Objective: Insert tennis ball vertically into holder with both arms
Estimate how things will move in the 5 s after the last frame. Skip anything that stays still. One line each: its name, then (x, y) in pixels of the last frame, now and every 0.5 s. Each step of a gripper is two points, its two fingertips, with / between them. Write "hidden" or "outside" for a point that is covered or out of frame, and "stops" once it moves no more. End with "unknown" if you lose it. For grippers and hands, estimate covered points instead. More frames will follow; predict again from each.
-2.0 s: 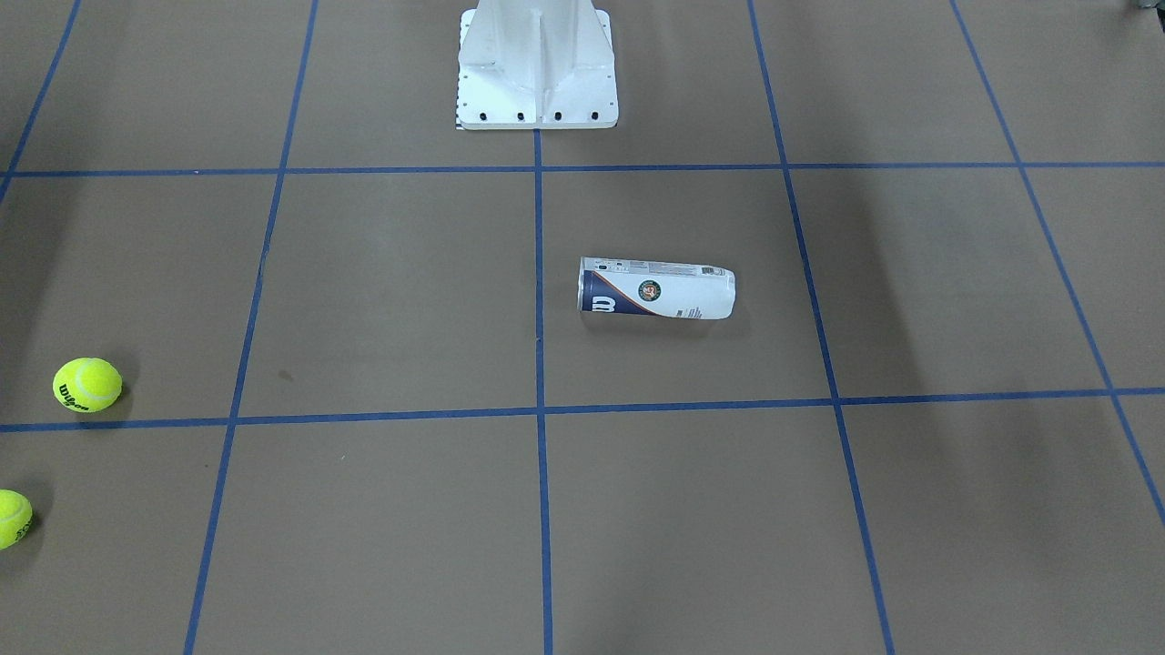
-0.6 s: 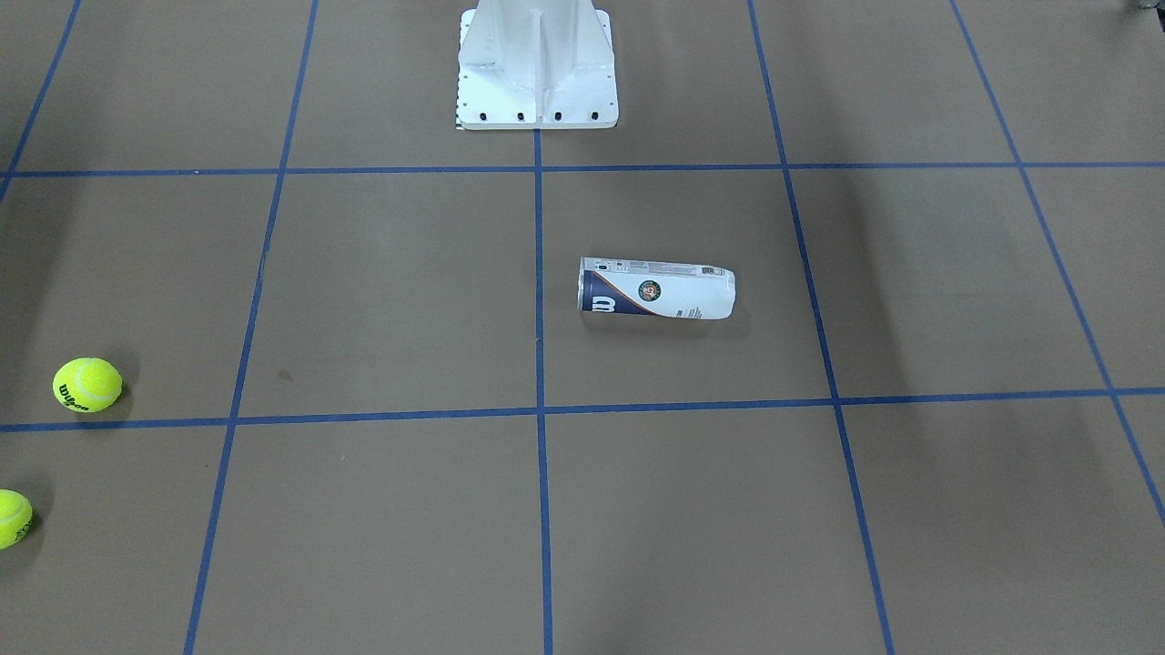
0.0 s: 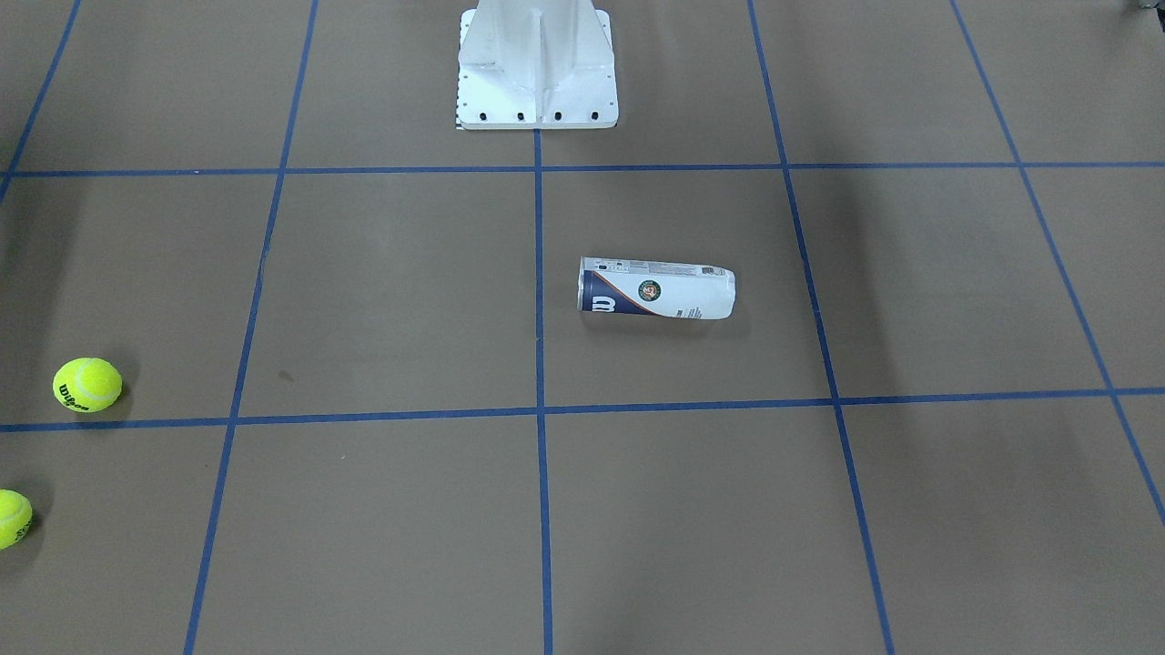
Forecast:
robot's left gripper: outside outside outside outside outside outside/(1082, 334) (984, 404)/(916, 335) (813, 377)/(771, 304) (688, 327)/(666, 257) (634, 297)/(625, 230) (613, 293)/(608, 227)

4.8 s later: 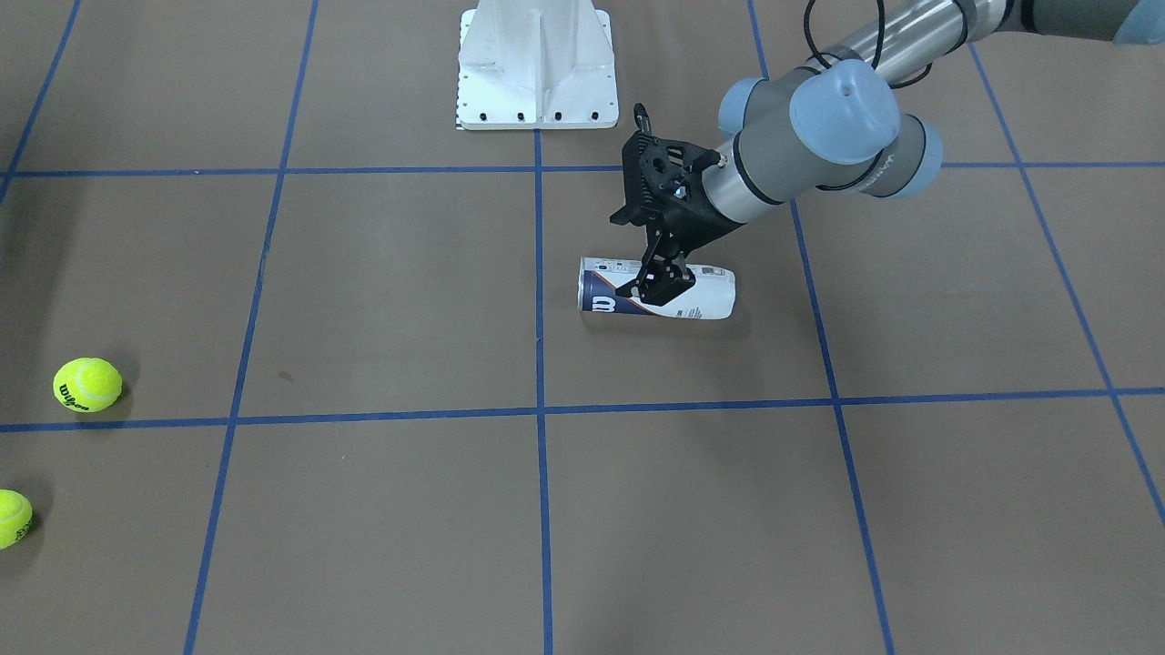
white tennis ball can: (657, 289) (657, 289) (657, 289) (657, 289) (658, 289) (659, 288) (659, 285) (659, 283) (657, 287) (636, 268) (605, 242)
robot's left gripper: (622, 292)/(616, 226) (599, 299)/(593, 237) (590, 303)/(586, 247) (585, 303)/(584, 250) (583, 302)/(583, 250) (580, 301)/(580, 251) (583, 304)/(583, 256) (586, 308)/(586, 259) (585, 311)/(585, 267) (572, 301)/(573, 261) (523, 253)/(521, 213)

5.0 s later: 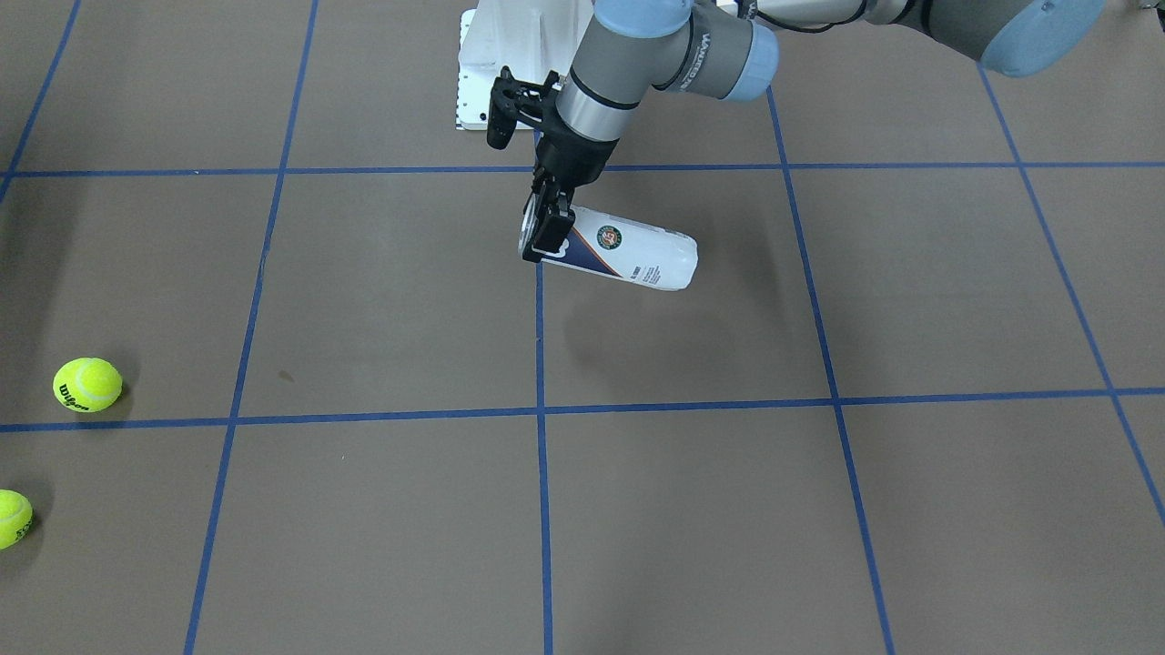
white tennis ball can: (610, 246) (538, 198) (494, 187) (479, 210) (515, 266) stops
robot's left gripper: (527, 256)/(527, 217) (464, 196)/(449, 149) (438, 175)/(415, 119) (472, 209)/(440, 149) (506, 269)/(473, 215) (515, 282)/(485, 230) (512, 272)/(483, 221) stops

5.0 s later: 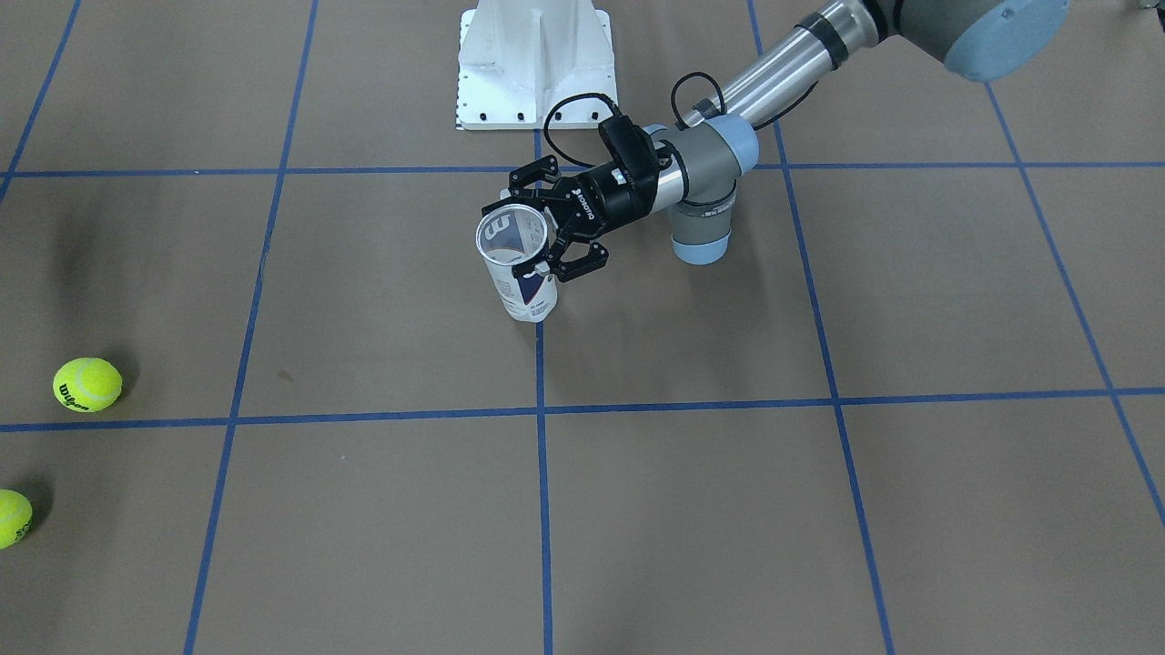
yellow tennis ball: (87, 384) (87, 384) (87, 384) (87, 384) (89, 383) (159, 347) (229, 311) (353, 262) (434, 237) (479, 230) (510, 235)
robot's right gripper: outside (85, 360)/(9, 358) (100, 392)/(26, 393) (118, 391)/(46, 393) (117, 392)/(65, 394) (145, 375)/(93, 380) (248, 323)/(192, 322) (427, 257)/(372, 255) (527, 209)/(471, 206) (541, 206)/(485, 203) (549, 204)/(471, 200)

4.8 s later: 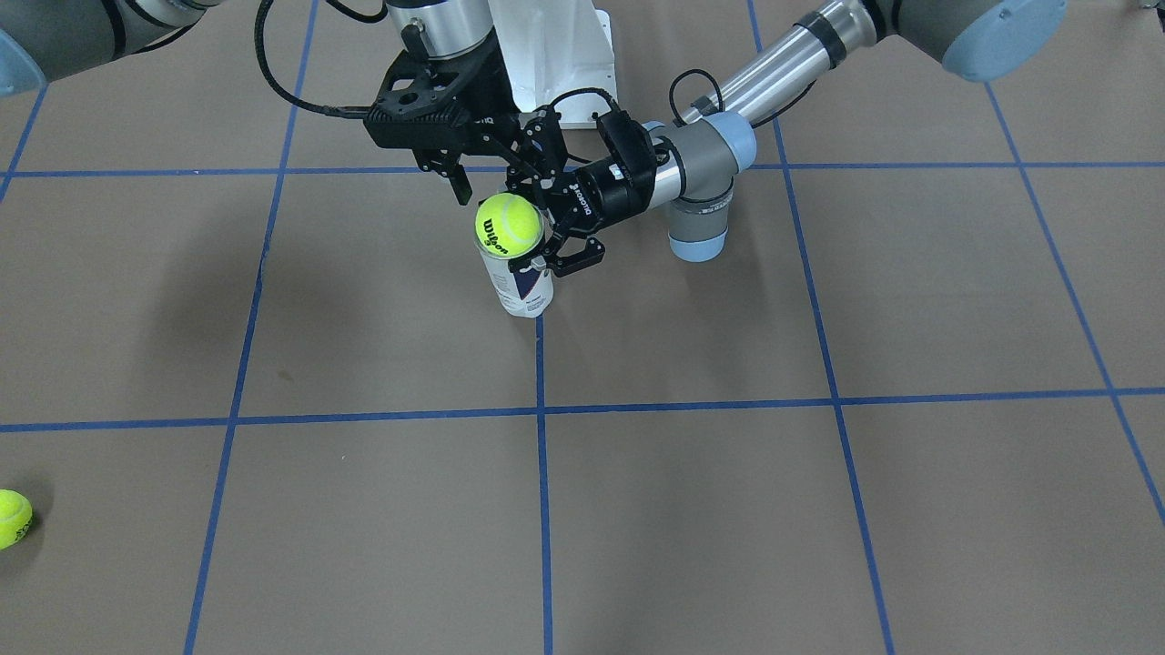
yellow tennis ball: (508, 226) (515, 252) (522, 278) (525, 287) stops
robot's right gripper: (549, 204)/(471, 201) (548, 203)/(471, 200) (546, 205)/(468, 202) (525, 208)/(445, 205) (372, 242)/(280, 243) (153, 327)/(45, 338) (32, 429)/outside outside outside outside outside

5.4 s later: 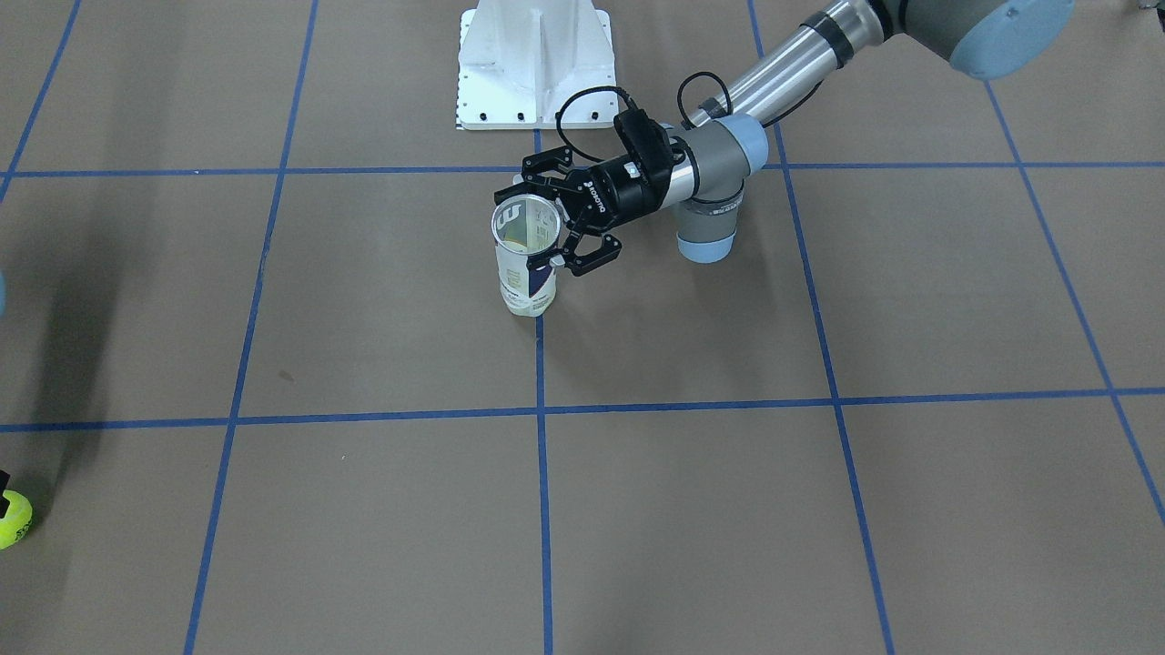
yellow tennis ball: (0, 519) (0, 519) (7, 505) (15, 489) (105, 400) (205, 300) (308, 223) (416, 193) (469, 185) (488, 190) (507, 194)
robot's right gripper: (11, 515)/outside (28, 513)/outside (25, 517)/outside (40, 490)/outside (73, 379)/(5, 381) (197, 283)/(137, 280) (367, 214)/(308, 210) (470, 188)/(412, 183) (522, 176)/(465, 171) (544, 182)/(488, 177) (549, 196)/(494, 189)

